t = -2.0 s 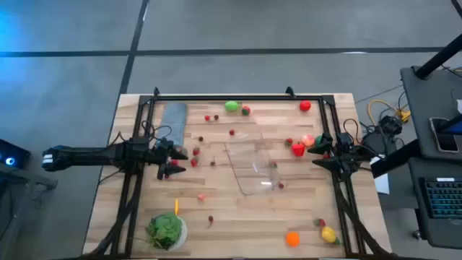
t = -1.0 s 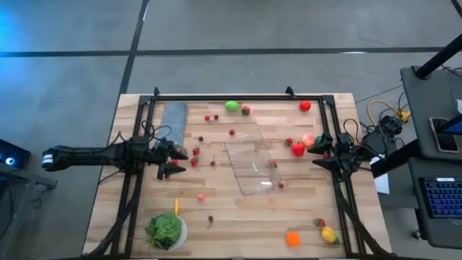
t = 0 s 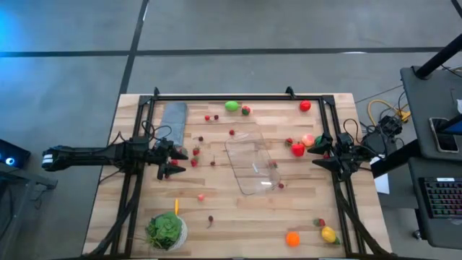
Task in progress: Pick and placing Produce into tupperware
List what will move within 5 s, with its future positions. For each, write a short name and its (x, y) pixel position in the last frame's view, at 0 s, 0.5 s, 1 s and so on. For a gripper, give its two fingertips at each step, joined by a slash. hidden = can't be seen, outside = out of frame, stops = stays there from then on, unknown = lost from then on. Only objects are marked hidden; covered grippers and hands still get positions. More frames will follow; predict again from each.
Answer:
robot's right gripper: (311, 161)/(307, 151) (312, 145)/(308, 138) (314, 121)/(313, 119) (314, 120)/(313, 109) (309, 106)/(316, 98) (307, 118)/(317, 116) (313, 131)/(325, 133) (321, 140)/(328, 149) (323, 140)/(330, 148) (322, 133)/(329, 142) (317, 136)/(326, 148)

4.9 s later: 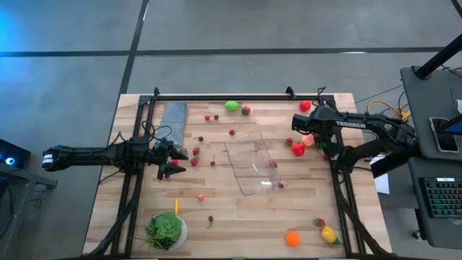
small green toy watermelon: (321, 142) (321, 142) (321, 142) (320, 142) (320, 142) (317, 138) (313, 134) hidden hidden (253, 152) (256, 156)
robot's right gripper: (319, 137)/(328, 149) (319, 138)/(328, 149) (320, 140)/(329, 150) (318, 139)/(326, 150) (318, 140)/(325, 150) (317, 140)/(325, 149) (309, 133)/(318, 141) (288, 111)/(301, 115) (253, 135)/(263, 128) (250, 159)/(259, 148) (246, 151)/(259, 139)

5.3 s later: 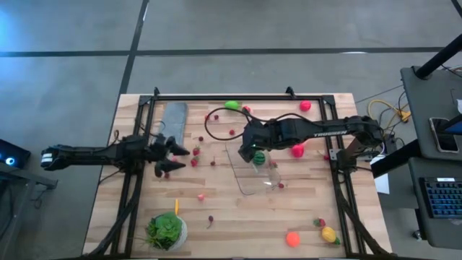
red toy strawberry: (174, 163) (174, 163) (174, 163) (174, 163) hidden hidden hidden hidden hidden hidden (232, 149)
robot's left gripper: (191, 154)/(187, 165) (177, 130)/(168, 138) (164, 108)/(156, 112) (176, 123)/(183, 133) (159, 146)/(170, 152) (167, 156)/(178, 162) (169, 160)/(179, 167) (173, 162)/(179, 166) (174, 162)/(179, 165) (203, 144)/(207, 148) (235, 148)/(236, 153)
robot's right gripper: (243, 145)/(257, 134) (243, 145)/(257, 133) (242, 139)/(256, 129) (238, 134)/(250, 121) (246, 124)/(259, 113) (246, 125)/(259, 113) (248, 125)/(261, 113) (248, 125)/(261, 113) (248, 125)/(261, 113) (248, 117)/(262, 105) (269, 94)/(288, 88)

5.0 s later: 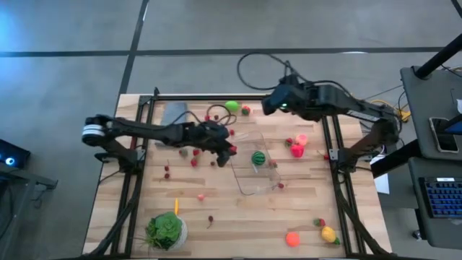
red toy strawberry: (232, 149) (243, 159) (249, 165) stops
red toy apple: hidden hidden (305, 106) hidden (305, 106) (305, 106) (308, 108) (311, 110) (313, 110) (312, 109) (308, 104)
robot's left gripper: (235, 148)/(236, 153) (242, 151)/(246, 159) (218, 138)/(225, 149) (192, 133)/(201, 142) (188, 132)/(197, 139) (189, 133)/(199, 141) (189, 133)/(199, 140) (188, 130)/(198, 138) stops
robot's right gripper: (269, 94)/(288, 88) (280, 110)/(297, 101) (284, 129)/(301, 121) (296, 119)/(313, 115) (303, 105)/(319, 108) (300, 100)/(311, 111) (301, 104)/(311, 114) (308, 106)/(318, 116) (311, 108)/(318, 116) (310, 107)/(317, 114) (296, 100)/(304, 106)

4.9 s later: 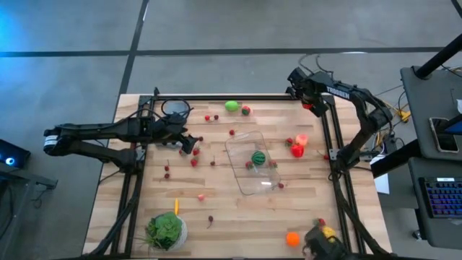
red toy apple: (308, 104) hidden (249, 155) (240, 167) stops
robot's left gripper: (188, 129)/(198, 138) (188, 129)/(198, 138) (188, 129)/(198, 138) (190, 133)/(197, 146) (197, 122)/(205, 134) (207, 114)/(213, 122) (205, 113)/(211, 119) (206, 112)/(212, 118) (206, 115)/(211, 120) (206, 117)/(210, 120) (206, 119)/(209, 122)
robot's right gripper: (302, 101)/(310, 108) (261, 123)/(271, 121) (252, 156)/(265, 151) (243, 149)/(260, 142) (254, 133)/(272, 126) (264, 125)/(282, 116) (268, 122)/(285, 111) stops

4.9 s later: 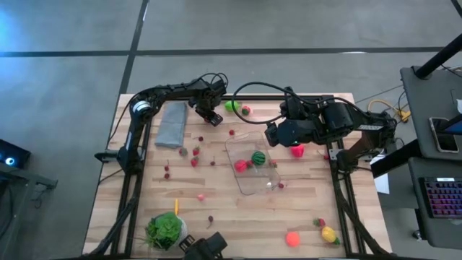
red toy cherry: (206, 119) hidden hidden hidden hidden (244, 186) stops
robot's left gripper: (205, 119)/(209, 122) (205, 118)/(208, 121) (228, 123)/(230, 127) (237, 158)/(236, 163) (245, 158)/(246, 165) (241, 170)/(244, 182) (239, 178)/(242, 191) stops
robot's right gripper: (268, 122)/(286, 110) (268, 122)/(286, 110) (269, 114)/(288, 106) (275, 116)/(292, 111) (280, 137)/(295, 128) (296, 200)/(306, 183) (329, 231)/(344, 217) (322, 246)/(332, 229) (322, 245)/(331, 229) (326, 244)/(335, 228) (334, 249)/(342, 232)

